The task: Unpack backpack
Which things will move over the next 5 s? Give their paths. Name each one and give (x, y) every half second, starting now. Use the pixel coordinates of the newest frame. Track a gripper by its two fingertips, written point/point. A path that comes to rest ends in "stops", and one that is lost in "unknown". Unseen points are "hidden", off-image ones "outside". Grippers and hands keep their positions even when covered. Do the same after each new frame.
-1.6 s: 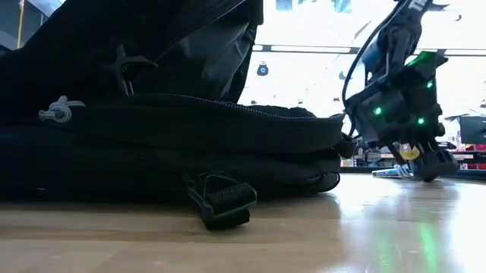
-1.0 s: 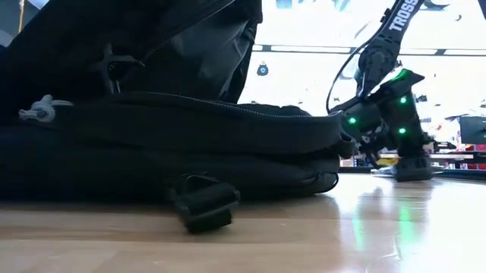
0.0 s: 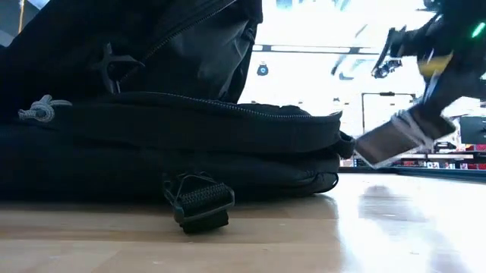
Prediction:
black backpack: (141, 121) (152, 118) (168, 115) (175, 115) (182, 120) (221, 130) (255, 140) (262, 143) (248, 144) (244, 143) (257, 123)
flat dark device wrapped with white cable: (405, 136) (328, 102) (279, 93) hidden hidden hidden hidden hidden hidden hidden hidden
robot's left gripper: outside outside outside outside (280, 5)/(280, 5) (324, 25)/(330, 23) outside (271, 10)/(271, 6) (216, 105)/(203, 116) (254, 98)/(251, 111) (284, 64)/(285, 64)
robot's right gripper: (424, 116)/(424, 115) (390, 19)/(390, 21) (296, 85)/(297, 87) (371, 109)/(348, 128) outside/(420, 76) (433, 98)/(389, 97) (438, 60)/(392, 65) (484, 97)/(391, 100) (322, 124)/(319, 104) (364, 96)/(350, 78) (356, 101)/(351, 93)

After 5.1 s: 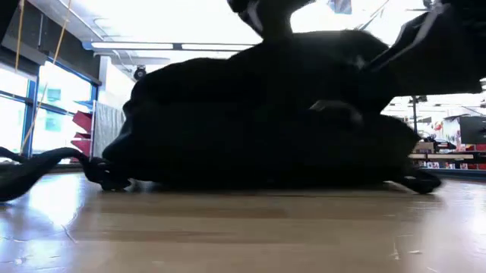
black backpack: (260, 118) (271, 113) (272, 116) (271, 120) (270, 125) (270, 127) (270, 128) (272, 133) (273, 135) (273, 135) (266, 137)
robot's left gripper: (292, 44)/(292, 44) (295, 29)/(295, 29) (294, 30)/(294, 30) (287, 50)/(287, 50) (265, 88)/(265, 88) outside (335, 55)/(352, 62) (320, 110)/(329, 116) (312, 117)/(313, 118) (313, 117)/(314, 117) (281, 126)/(281, 126)
robot's right gripper: (348, 95)/(346, 88) (336, 95)/(338, 89) (335, 129)/(337, 121) (336, 109)/(336, 109) (360, 111)/(360, 111) (354, 118)/(354, 118) (354, 116)/(354, 116) (349, 110)/(349, 110) (360, 122)/(356, 120) (366, 122)/(359, 119) (384, 126)/(384, 126)

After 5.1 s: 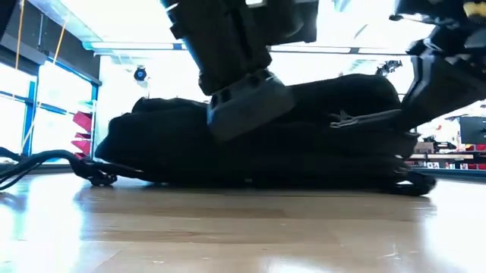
black backpack: (264, 138) (258, 127) (312, 124) (313, 130) (309, 130) (300, 108) (293, 109) (320, 113) (283, 106) (250, 117) (218, 127)
robot's left gripper: (268, 129)/(268, 129) (206, 99)/(206, 99) (171, 101)/(170, 114) (303, 21)/(314, 23) (347, 105)/(353, 129) (318, 47)/(318, 47) (228, 75)/(228, 75) (281, 72)/(281, 72) (205, 61)/(205, 61) (234, 51)/(234, 51) (157, 81)/(148, 92)
robot's right gripper: (398, 129)/(397, 129) (469, 128)/(469, 128) (457, 62)/(457, 62) (423, 63)/(423, 63) (429, 63)/(429, 63) (439, 117)/(439, 117) (476, 71)/(476, 71) outside outside (449, 71)/(443, 70) (391, 118)/(366, 115)

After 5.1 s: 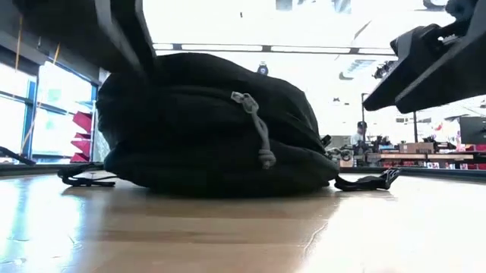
black backpack: (211, 129) (212, 131) (214, 133) (216, 138) (221, 139) (228, 124) (231, 115) (229, 118) (224, 120) (238, 123) (262, 123)
robot's left gripper: (159, 60)/(149, 71) (223, 51)/(219, 62) (239, 86)/(237, 101) (209, 90)/(206, 105) (211, 134)/(210, 135) (233, 59)/(233, 59) (250, 46)/(250, 46) (247, 43)/(247, 43) (230, 47)/(230, 47) (230, 30)/(230, 30) outside
robot's right gripper: (394, 112)/(365, 110) (402, 114)/(370, 113) (410, 116)/(373, 115) (414, 118)/(376, 117) (411, 120)/(374, 119) (324, 91)/(319, 94) (272, 74)/(276, 84) (286, 107)/(286, 107) (309, 147)/(309, 147) (318, 102)/(318, 102) (349, 134)/(349, 134)

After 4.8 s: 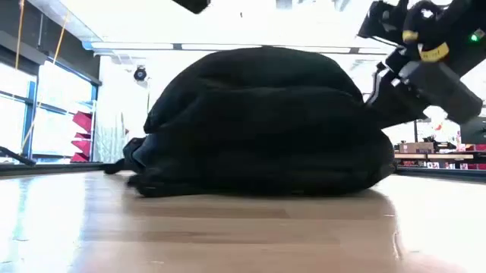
black backpack: (266, 127) (256, 117) (253, 112) (254, 112) (248, 99) (225, 88) (232, 77) (251, 80) (263, 86) (273, 103) (284, 106)
robot's left gripper: outside outside (318, 48)/(334, 56) (322, 97)/(323, 99) (248, 18)/(248, 18) outside outside outside outside (331, 56)/(331, 56) (320, 70)/(320, 70)
robot's right gripper: (348, 136)/(348, 136) (346, 59)/(346, 59) (363, 4)/(363, 4) (372, 24)/(372, 24) (378, 95)/(378, 95) (383, 104)/(383, 104) outside outside/(331, 0) (333, 9)/(331, 12) (347, 44)/(347, 44) outside

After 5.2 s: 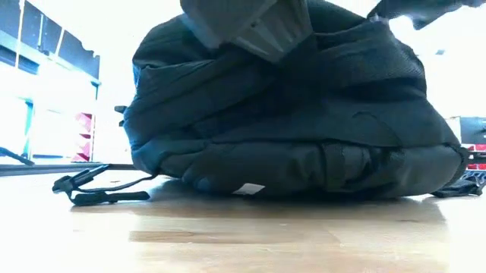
black backpack: (289, 108) (273, 108) (258, 108) (243, 108) (229, 111) (279, 111) (335, 110) (353, 110) stops
robot's left gripper: (314, 60)/(314, 60) (301, 25)/(301, 25) (284, 24)/(284, 24) (260, 23)/(260, 23) (263, 47)/(263, 47) (289, 79)/(291, 82) outside outside outside outside outside
robot's right gripper: (387, 5)/(387, 5) (370, 153)/(370, 153) (374, 134)/(374, 134) (365, 138)/(365, 138) (373, 70)/(373, 70) outside outside outside outside outside outside

